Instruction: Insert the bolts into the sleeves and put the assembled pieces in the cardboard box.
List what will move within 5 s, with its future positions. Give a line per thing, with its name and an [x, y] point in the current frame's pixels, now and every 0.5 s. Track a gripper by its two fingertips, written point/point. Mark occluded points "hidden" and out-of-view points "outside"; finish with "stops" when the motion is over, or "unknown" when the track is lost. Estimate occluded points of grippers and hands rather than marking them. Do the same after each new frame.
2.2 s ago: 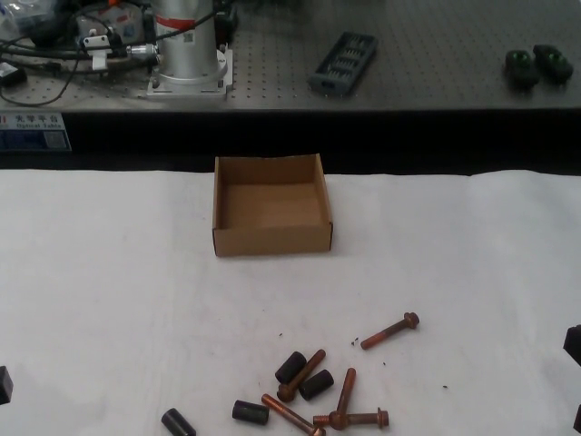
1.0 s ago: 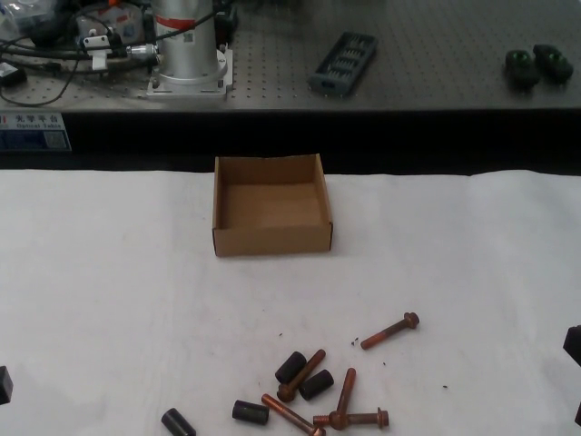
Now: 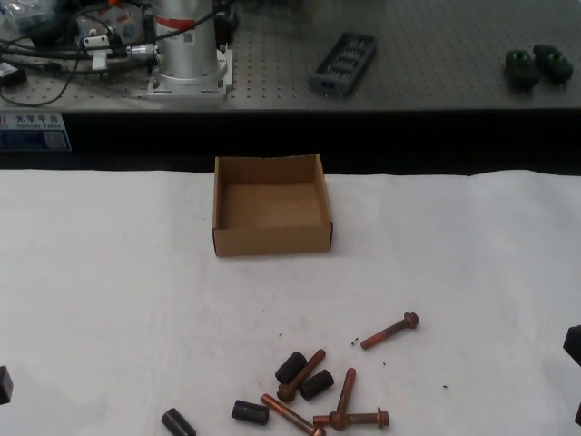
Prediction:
robot's left gripper: outside outside outside [4, 344]/[11, 341] [35, 350]/[42, 348] [90, 355]/[94, 355] [64, 239]/[68, 240] [73, 271]/[79, 272] [63, 266]/[69, 268] [41, 196]/[48, 198] [29, 276]/[37, 278]
robot's right gripper: outside outside outside outside outside [568, 323]/[569, 323] [572, 270]/[573, 270] [577, 284]/[578, 283] outside outside [547, 308]/[549, 308]

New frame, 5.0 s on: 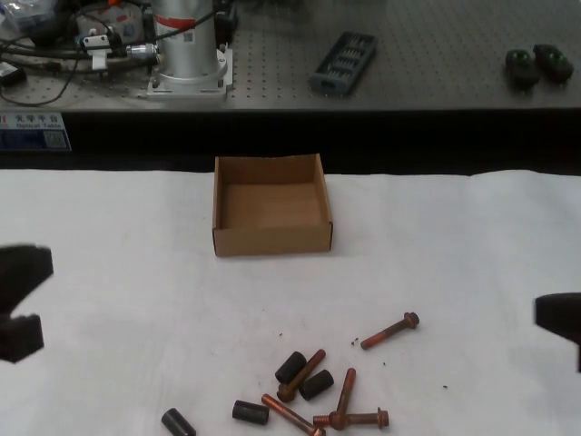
robot's left gripper: [29, 276]/[37, 278] [82, 347]/[89, 348] [112, 373]/[120, 375] [112, 330]/[120, 331] [104, 250]/[112, 251] [94, 272]/[103, 273] [100, 257]/[108, 258] [93, 264]/[101, 265] stops
robot's right gripper: [547, 308]/[549, 308] [440, 359]/[442, 358] [403, 333]/[405, 332] [367, 339]/[376, 338] [371, 321]/[383, 322] [375, 308]/[396, 318] [388, 309]/[402, 324] [393, 331]/[406, 347] [371, 311]/[384, 326] [377, 323]/[392, 336] [384, 328]/[398, 338]

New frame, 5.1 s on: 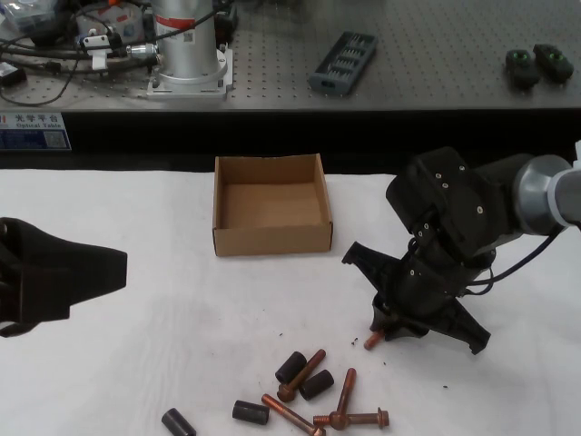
copper-colored flange bolt: [388, 327] [392, 329] [403, 341] [405, 340] [406, 339] [406, 339] [407, 338] [410, 337] [413, 338] stops
robot's left gripper: [97, 266]/[105, 267] [97, 267]/[104, 268] [86, 314]/[94, 316] [85, 318]/[93, 319] [85, 318]/[93, 319] [85, 318]/[93, 319] [85, 318]/[93, 319] [85, 318]/[93, 319] [84, 317]/[92, 319] [114, 404]/[121, 407] [127, 404]/[134, 407]
robot's right gripper: [388, 330]/[397, 337] [392, 336]/[398, 339] [410, 355]/[417, 356] [415, 361]/[422, 361] [409, 355]/[416, 356] [397, 351]/[416, 354] [397, 344]/[418, 348] [408, 339]/[418, 340] [415, 343]/[425, 343] [409, 296]/[419, 295] [413, 251]/[423, 251]

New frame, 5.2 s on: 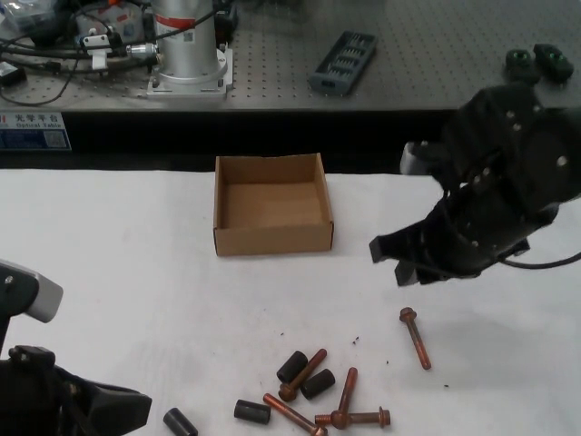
copper-colored flange bolt: [415, 337] [411, 338] [406, 339] [401, 327] [390, 264] [424, 241] [469, 228] [492, 227] [502, 230] stops
robot's left gripper: [129, 405]/[136, 408] [129, 405]/[136, 408] [129, 405]/[136, 408] [132, 407]/[139, 410] [132, 407]/[138, 410] outside outside outside outside outside outside
robot's right gripper: [405, 279]/[422, 278] [409, 316]/[427, 316] [395, 347]/[412, 345] [406, 346]/[411, 345] [386, 283]/[391, 283] [412, 228]/[417, 228] [481, 218]/[487, 218] [491, 226]/[497, 225] [506, 225]/[512, 224] stops

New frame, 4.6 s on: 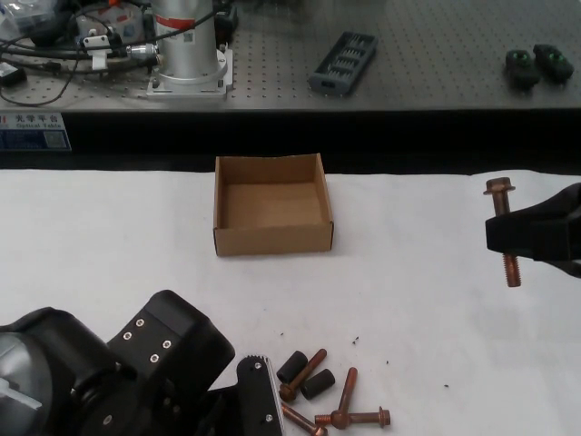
copper-colored flange bolt: [506, 230] [504, 231] [502, 232] [475, 194] [426, 194] [394, 199] [388, 210] [380, 232] [356, 246] [341, 235] [326, 250]
black cylindrical sleeve: hidden hidden hidden [337, 329] [328, 302] [338, 312] [341, 333] [320, 335] [276, 330] [278, 318] [286, 335]
robot's left gripper: outside outside outside [326, 383]/[339, 389] [317, 314]/[331, 316] [340, 325]/[351, 329] [342, 339]/[354, 344] [330, 346]/[342, 350] [272, 329]/[282, 330] [277, 322]/[287, 323] [288, 356]/[297, 358]
robot's right gripper: [506, 225]/[512, 224] [505, 225]/[510, 225] [503, 226]/[509, 226] [485, 190]/[490, 189] [416, 183]/[420, 184] [391, 198]/[394, 201] [385, 197]/[387, 200] [377, 238]/[379, 240] [351, 228]/[353, 230] [340, 235]/[342, 237] [316, 257]/[318, 260]

